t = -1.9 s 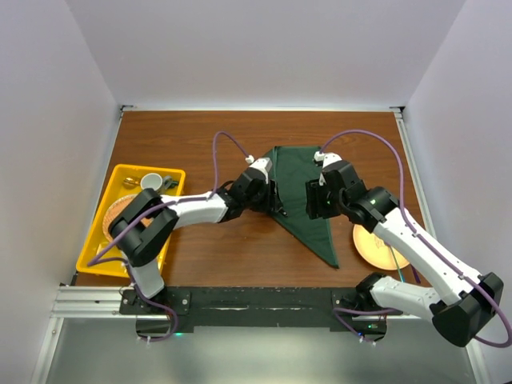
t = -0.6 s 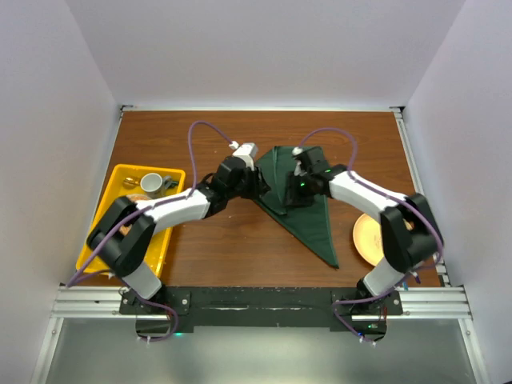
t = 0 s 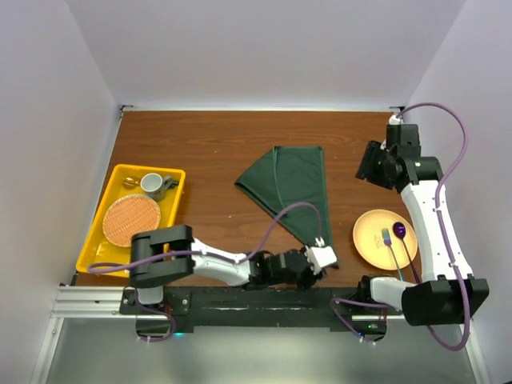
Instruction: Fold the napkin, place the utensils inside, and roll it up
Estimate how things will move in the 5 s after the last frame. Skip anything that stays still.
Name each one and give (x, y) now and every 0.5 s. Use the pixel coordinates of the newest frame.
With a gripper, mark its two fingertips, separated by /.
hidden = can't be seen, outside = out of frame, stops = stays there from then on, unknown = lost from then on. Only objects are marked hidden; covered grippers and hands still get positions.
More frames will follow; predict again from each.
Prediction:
dark green cloth napkin: (295, 195) (295, 195) (295, 195) (293, 191) (290, 186) (287, 182) stops
robot's left gripper: (317, 262)/(323, 275) (334, 261)/(339, 276) (337, 259)/(339, 264) (329, 233)/(329, 233) (295, 195)/(296, 195) (269, 177)/(269, 177) (254, 167)/(254, 167) (246, 171)/(246, 171) (244, 173)/(244, 173) (232, 155)/(240, 152) (252, 173)/(253, 173)
robot's right gripper: (357, 175)/(373, 180) (357, 177)/(373, 182) (355, 177)/(372, 182) (351, 178)/(368, 183) (347, 179)/(362, 183) (342, 179)/(356, 183) (336, 180)/(349, 184) (319, 185)/(332, 187) (305, 192)/(317, 193) (298, 189)/(311, 190) (298, 185)/(306, 186)

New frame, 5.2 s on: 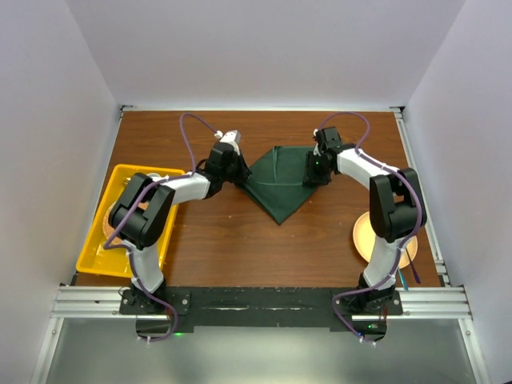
robot's left gripper: (250, 172)/(250, 172) (248, 168)/(249, 168) (248, 167)/(249, 167) (244, 173)/(245, 173) (241, 174)/(243, 174) (217, 156)/(229, 153) (210, 181)/(222, 177) (213, 188)/(224, 184) (217, 191)/(228, 188) stops
robot's right gripper: (304, 184)/(311, 185) (308, 179)/(317, 180) (308, 177)/(319, 178) (309, 178)/(320, 178) (299, 178)/(312, 177) (266, 198)/(284, 186) (262, 211)/(276, 195) (264, 206)/(272, 197) (262, 209)/(273, 196) (261, 208)/(273, 195) (260, 207)/(268, 199)

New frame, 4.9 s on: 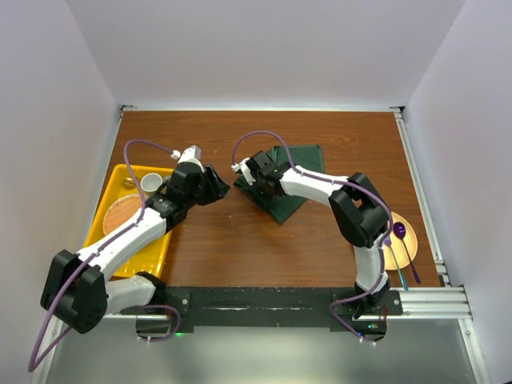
robot's left gripper: (217, 191)/(228, 187) (222, 198)/(235, 193) (231, 206)/(242, 196) (231, 201)/(241, 191) (223, 197)/(233, 187) (219, 195)/(229, 185) (217, 193)/(227, 184) (216, 195)/(226, 185) (217, 199)/(228, 190) (226, 206)/(236, 198) (225, 201)/(234, 193)
robot's right gripper: (261, 207)/(270, 197) (258, 203)/(263, 199) (254, 202)/(257, 199) (253, 202)/(257, 199) (255, 215)/(267, 205) (257, 216)/(268, 205) (257, 217)/(265, 208) (261, 222)/(267, 215) (258, 219)/(264, 213) (256, 222)/(269, 210) (254, 215)/(266, 202)

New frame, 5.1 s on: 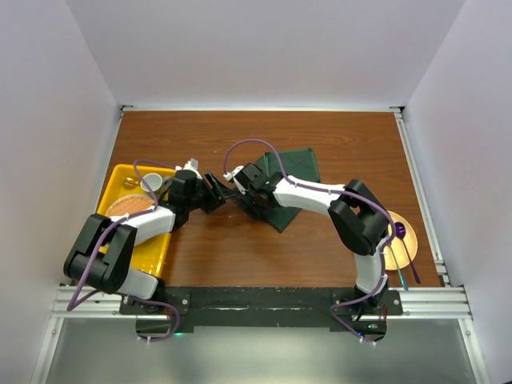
robot's left gripper: (225, 201)/(234, 193) (224, 203)/(234, 195) (231, 205)/(241, 195) (231, 204)/(240, 193) (234, 201)/(243, 189) (242, 202)/(252, 190) (245, 203)/(254, 191) (252, 200)/(252, 199) stops
robot's right gripper: (254, 215)/(266, 203) (255, 212)/(260, 207) (255, 208)/(257, 206) (255, 208)/(257, 206) (256, 211)/(259, 209) (258, 210)/(261, 208) (256, 205)/(259, 203) (255, 205)/(257, 204) (250, 213)/(261, 203) (250, 210)/(262, 200) (254, 217)/(265, 209)

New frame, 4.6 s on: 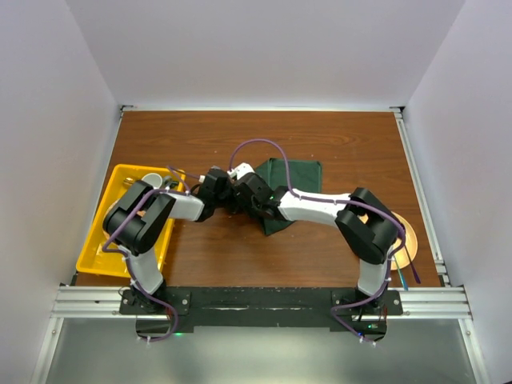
dark green cloth napkin: (282, 191) (280, 190) (279, 188) (278, 184) (280, 182) (282, 181) (283, 179) (281, 178) (280, 176) stops
robot's left gripper: (254, 201)/(254, 201) (255, 202)/(255, 202) (251, 200)/(251, 200) (236, 186)/(250, 180) (252, 182)/(252, 182) (259, 186)/(259, 186) (260, 181)/(260, 181) stops
robot's right gripper: (251, 209)/(263, 200) (256, 217)/(263, 210) (257, 211)/(260, 209) (254, 206)/(256, 206) (259, 203)/(260, 204) (260, 203)/(261, 204) (265, 193)/(274, 194) (264, 211)/(280, 200) (271, 209)/(282, 199) (284, 196)/(290, 192) (284, 196)/(288, 194)

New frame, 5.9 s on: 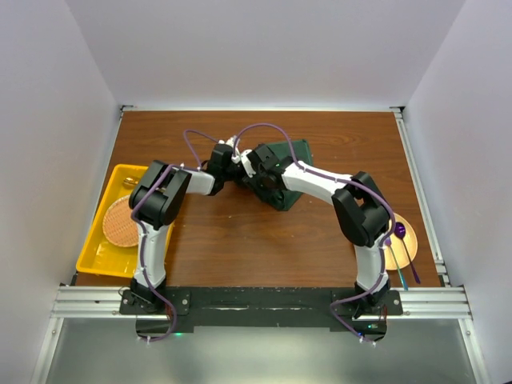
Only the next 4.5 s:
dark green cloth napkin: (279, 173) (279, 173) (270, 178) (258, 184) (257, 190) (258, 192) (262, 186) (261, 186) (264, 190) (265, 190)
robot's left gripper: (262, 177)/(262, 177) (262, 177)/(262, 177) (251, 176)/(254, 175) (220, 177)/(232, 172) (224, 202)/(236, 195) (229, 192)/(237, 186) (234, 188)/(234, 188) (237, 191)/(237, 191) (239, 197)/(240, 197) (239, 199)/(239, 199)
robot's right gripper: (261, 197)/(268, 190) (261, 200)/(269, 191) (257, 195)/(258, 195) (242, 204)/(242, 204) (239, 209)/(240, 209) (241, 209)/(241, 209) (246, 204)/(248, 204) (241, 216)/(255, 202) (249, 216)/(261, 202) (251, 213)/(252, 212)

